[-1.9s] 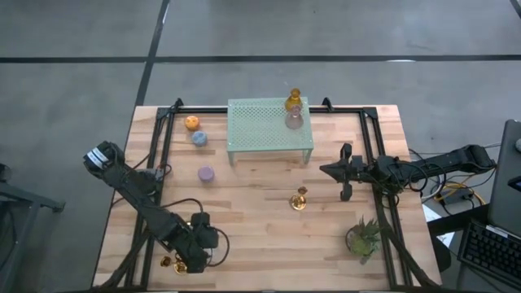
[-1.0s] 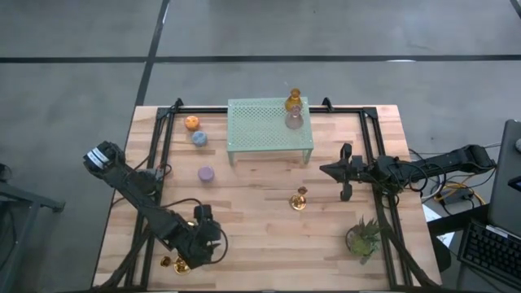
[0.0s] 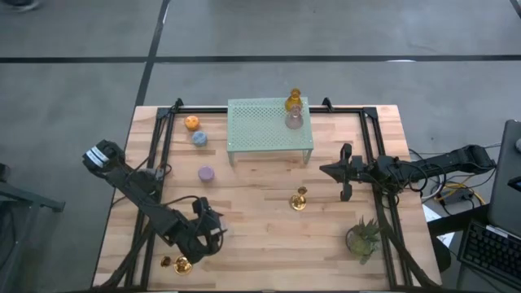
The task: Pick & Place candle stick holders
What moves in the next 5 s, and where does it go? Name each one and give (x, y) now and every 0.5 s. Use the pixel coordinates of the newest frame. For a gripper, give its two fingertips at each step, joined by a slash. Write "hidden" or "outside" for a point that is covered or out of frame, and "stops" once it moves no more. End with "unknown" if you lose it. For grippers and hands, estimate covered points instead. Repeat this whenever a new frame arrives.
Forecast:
clear glass candle holder: (219, 228) (220, 227) (221, 225) (226, 219) (238, 201) (250, 165) (251, 135) (254, 127) (258, 129) stops
robot's left gripper: (224, 217)/(228, 231) (225, 219)/(228, 229) (228, 218)/(230, 228) (233, 212)/(236, 222) (248, 193)/(252, 203) (254, 154)/(259, 164) (248, 114)/(254, 121) (254, 114)/(260, 121) (260, 116)/(266, 123) (260, 114)/(268, 125) (255, 105)/(264, 118)

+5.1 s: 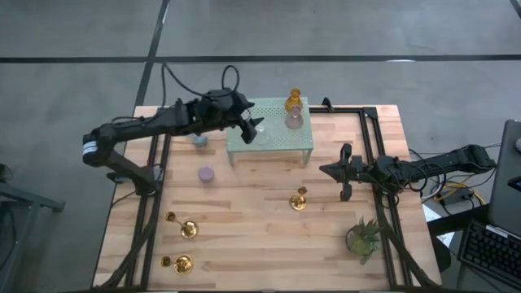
robot's left gripper: (252, 103)/(261, 116) (241, 134)/(246, 149) (220, 171)/(219, 186) (207, 179)/(207, 179) (197, 180)/(197, 181) (196, 185)/(196, 185) (201, 184)/(201, 185) stops
robot's right gripper: (320, 168)/(320, 168) (320, 166)/(320, 166) (320, 166)/(320, 166) (318, 168)/(318, 168) (293, 169)/(293, 169) (270, 157)/(271, 155) (268, 149)/(275, 139) (262, 141)/(271, 131) (262, 138)/(271, 128) (259, 134)/(269, 123) (256, 133)/(266, 122)

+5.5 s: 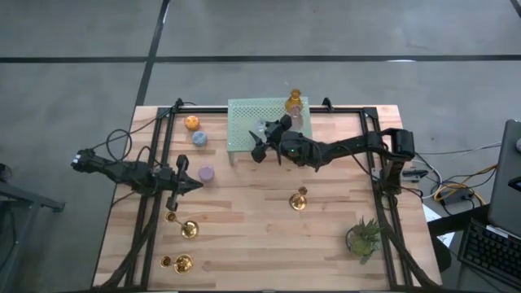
clear glass candle holder: (260, 132) (261, 131) (264, 130) (274, 132) (287, 136) (295, 135) (300, 134) stops
robot's right gripper: (250, 131)/(259, 122) (254, 126)/(259, 121) (255, 126)/(260, 121) (267, 128)/(272, 123) (285, 133)/(290, 128) (292, 131)/(297, 127) (293, 129)/(299, 125) (294, 128)/(299, 124) (293, 129)/(300, 124) (291, 131)/(302, 122) (287, 126)/(299, 114)

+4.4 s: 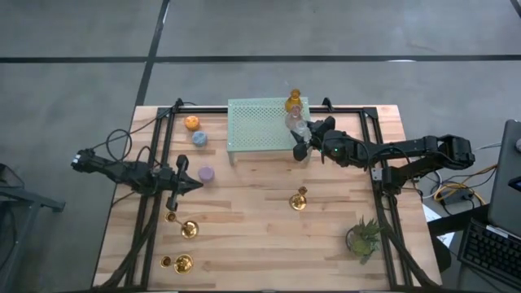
robot's right gripper: (291, 131)/(301, 122) (287, 126)/(300, 115) (281, 138)/(292, 123) (282, 162)/(290, 144) (294, 186)/(297, 167) (305, 207)/(308, 189) (303, 204)/(308, 186) (302, 204)/(307, 187) (299, 202)/(305, 184) (300, 200)/(304, 187) (298, 197)/(301, 188)

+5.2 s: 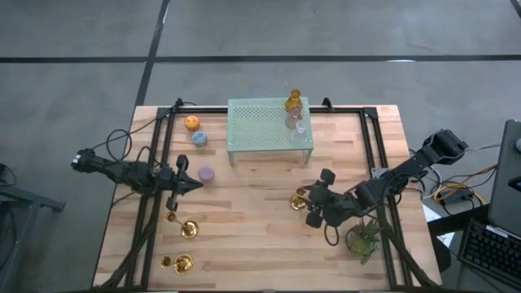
gold candlestick holder: (299, 199) (298, 197) (294, 196) (288, 197) (285, 196) (285, 196) (285, 196) (284, 195) (278, 193) (267, 170) (264, 141)
robot's right gripper: (298, 196)/(301, 189) (298, 195)/(300, 190) (296, 194)/(298, 189) (293, 191)/(294, 187) (298, 197)/(300, 193) (288, 199)/(292, 189) (282, 196)/(286, 187) (282, 190)/(283, 188) (276, 187)/(277, 186) (266, 164)/(267, 163) (264, 134)/(265, 133)

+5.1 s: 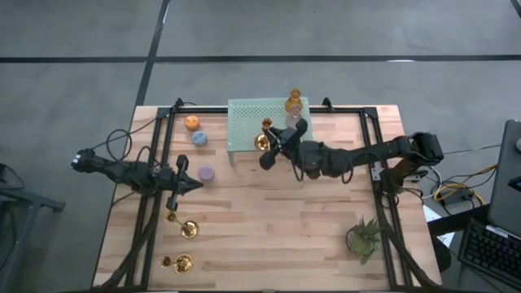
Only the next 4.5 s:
gold candlestick holder: (264, 135) (263, 115) (272, 98) (272, 95) (275, 95) (274, 97) stops
robot's right gripper: (264, 128)/(266, 127) (266, 104)/(267, 103) (274, 90)/(275, 90) (274, 85)/(276, 85) (275, 88)/(276, 88) (274, 89)/(276, 88) (273, 89)/(276, 88) (270, 91)/(275, 89) (267, 92)/(276, 88) (261, 101)/(270, 94)

